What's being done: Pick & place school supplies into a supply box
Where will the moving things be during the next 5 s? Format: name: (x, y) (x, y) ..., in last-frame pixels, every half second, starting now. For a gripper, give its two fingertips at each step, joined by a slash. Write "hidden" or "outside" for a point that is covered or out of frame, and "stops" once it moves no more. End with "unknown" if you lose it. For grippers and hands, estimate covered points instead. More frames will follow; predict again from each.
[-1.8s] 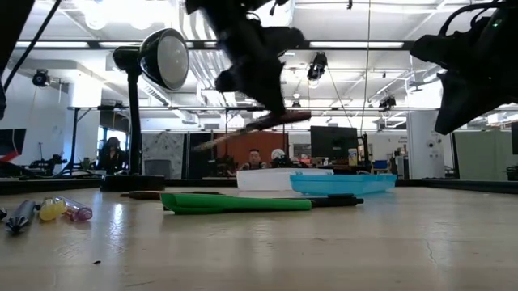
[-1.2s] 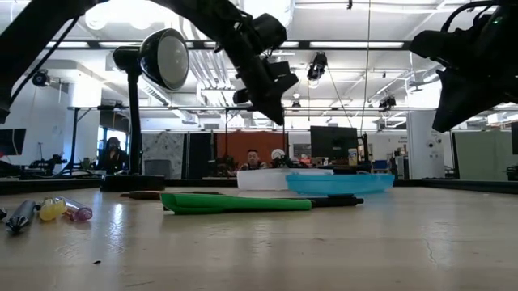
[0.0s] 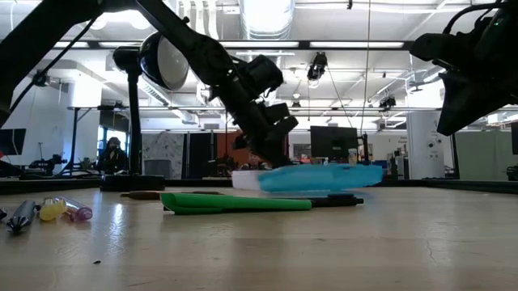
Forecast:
clear supply box with blue lid: (308, 178) (298, 179) (299, 181) (300, 182) (303, 183) (306, 183) (310, 183) stops
pen with brown grip: (172, 195) (172, 195) (172, 195) (172, 195) (172, 195) (172, 195) (172, 195) (172, 195) (174, 195) (185, 185) (230, 151)
robot's left gripper: (283, 167)/(283, 167) (278, 173)/(278, 173) (303, 161)/(303, 161) (271, 177)/(272, 177) (292, 170)/(293, 170) (312, 127)/(313, 127) (246, 147)/(246, 147) (196, 147)/(196, 145) (194, 189)/(191, 194) (176, 228)/(173, 230) (241, 124)/(242, 123)
robot's right gripper: (442, 133)/(443, 134) (446, 137)/(447, 138) (449, 141)/(450, 141) (449, 142)/(450, 142) (450, 142)/(451, 143) (450, 143)/(451, 143) (468, 152)/(469, 152) (459, 149)/(460, 150) (456, 147)/(463, 151) (459, 152)/(474, 158) (434, 138)/(444, 143)

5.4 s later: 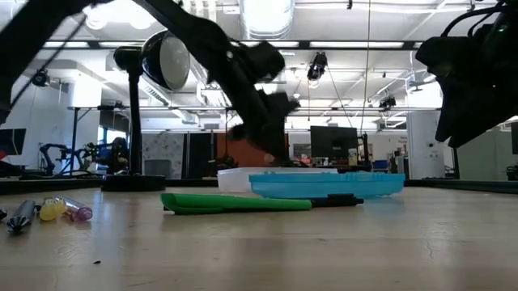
black click pen: (306, 201) (306, 201) (306, 201) (307, 202) (309, 202) (290, 102) (280, 158) hidden hidden hidden hidden
slim black pen: (238, 206) (238, 206) (238, 206) (239, 206) (240, 206) (242, 205) (242, 205) (242, 205) (242, 205) (244, 204) (256, 199)
robot's left gripper: (282, 152)/(285, 151) (270, 91)/(275, 85) (178, 94)/(184, 85) (159, 105)/(164, 97) (158, 108)/(162, 100) (162, 105)/(167, 98) (171, 98)/(178, 89) (169, 103)/(176, 93) (187, 172)/(187, 170) (198, 215)/(198, 216) (223, 218)/(224, 218)
robot's right gripper: (441, 141)/(451, 146) (438, 117)/(431, 125) (392, 191)/(385, 191) (347, 214)/(338, 210) (346, 218)/(346, 217) (314, 111)/(314, 111) (301, 159)/(300, 158) (313, 135)/(308, 132) (377, 123)/(367, 121) (404, 142)/(396, 138) (409, 136)/(405, 132)

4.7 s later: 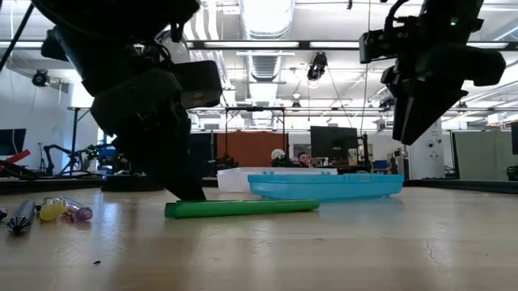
slim black pen: (245, 204) (262, 199) (274, 200) (273, 200) (268, 200) (275, 140) (280, 103) hidden hidden hidden hidden
robot's left gripper: (197, 227)/(198, 229) (239, 162)/(240, 162) (241, 126)/(241, 126) (264, 190)/(265, 191) (240, 239)/(240, 240) (237, 137)/(237, 137) (276, 145)/(276, 144) (269, 139)/(276, 138) (189, 96)/(192, 85) (136, 90)/(135, 78) (126, 102)/(121, 94)
robot's right gripper: (405, 143)/(398, 139) (408, 124)/(407, 120) (412, 126)/(412, 121) (434, 144)/(433, 139) (437, 149)/(436, 145) (430, 146)/(429, 142) (428, 144)/(428, 140) (428, 144)/(428, 141) (363, 144)/(354, 146) (276, 216)/(271, 209) (284, 190)/(284, 190)

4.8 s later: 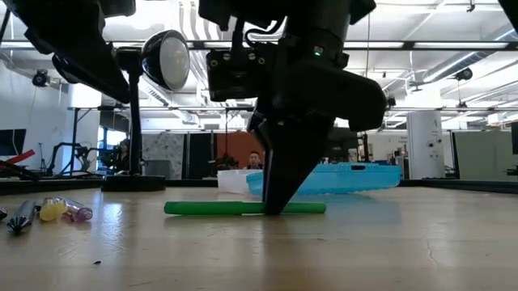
translucent purple pen: (73, 209) (73, 209) (73, 209) (73, 209) (73, 209) (89, 205) (110, 201) (121, 198) (121, 198) (124, 198) (139, 197)
yellow highlighter: (53, 209) (53, 209) (53, 209) (53, 209) (53, 209) (37, 209) (17, 211) (10, 211) stops
dark gray pen: (23, 215) (23, 215) (23, 215) (23, 215) (23, 215) (17, 218) (9, 222) stops
robot's left gripper: (129, 93)/(125, 83) (134, 102)/(132, 95) (146, 88)/(147, 77) (107, 110)/(98, 101) (109, 147)/(81, 143) (89, 225)/(60, 233) (153, 197)/(153, 197) (241, 104)/(241, 104) (160, 156)/(153, 155) (133, 204)/(123, 208) (120, 228)/(120, 229)
robot's right gripper: (280, 235)/(279, 235) (276, 70)/(276, 70) (283, 147)/(283, 147) (287, 140)/(284, 136) (322, 79)/(318, 80) (354, 97)/(352, 96) (339, 69)/(342, 70) (373, 56)/(377, 56) (392, 105)/(394, 103) (380, 102)/(381, 101) (379, 102)/(381, 101)

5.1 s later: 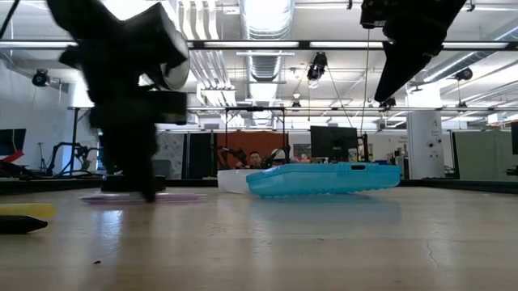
translucent purple pen: (142, 197) (260, 108) hidden hidden hidden hidden hidden hidden hidden hidden hidden
yellow highlighter: (10, 211) (10, 211) (10, 211) (10, 211) (10, 211) (27, 205) (70, 203) hidden hidden hidden hidden
robot's left gripper: (141, 216)/(141, 216) (267, 108)/(267, 108) (266, 168)/(270, 169) (204, 95)/(205, 88) (7, 148)/outside outside (95, 211)/(94, 212) (251, 110)/(251, 110) (282, 139)/(282, 139) (238, 128)/(238, 128) (28, 119)/outside
robot's right gripper: (378, 101)/(381, 100) (370, 91)/(376, 91) (386, 83)/(392, 84) (394, 99)/(396, 98) (352, 98)/(355, 101) (323, 100)/(329, 103) (341, 88)/(347, 91) (380, 85)/(386, 91) (398, 98)/(402, 102) (404, 104)/(408, 108) (395, 103)/(400, 107)

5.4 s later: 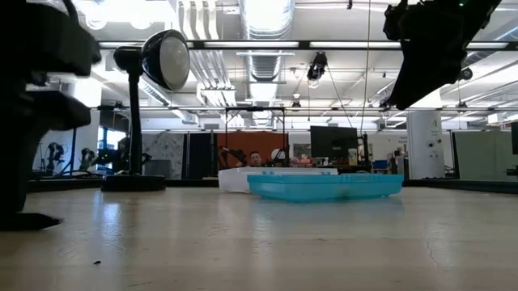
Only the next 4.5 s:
dark gray pen: (11, 221) (18, 218) (154, 174) (242, 158) hidden hidden hidden hidden hidden hidden
robot's left gripper: outside outside (181, 148)/(181, 147) (270, 128)/(270, 128) (271, 141)/(276, 141) (180, 51)/(173, 41) outside outside outside outside
robot's right gripper: (393, 103)/(399, 109) (395, 105)/(401, 110) (397, 106)/(403, 111) (392, 105)/(400, 109) (394, 106)/(401, 110) (394, 111)/(400, 113) (387, 106)/(393, 111) (386, 107)/(393, 114) (386, 111)/(394, 117) (385, 113)/(392, 118)

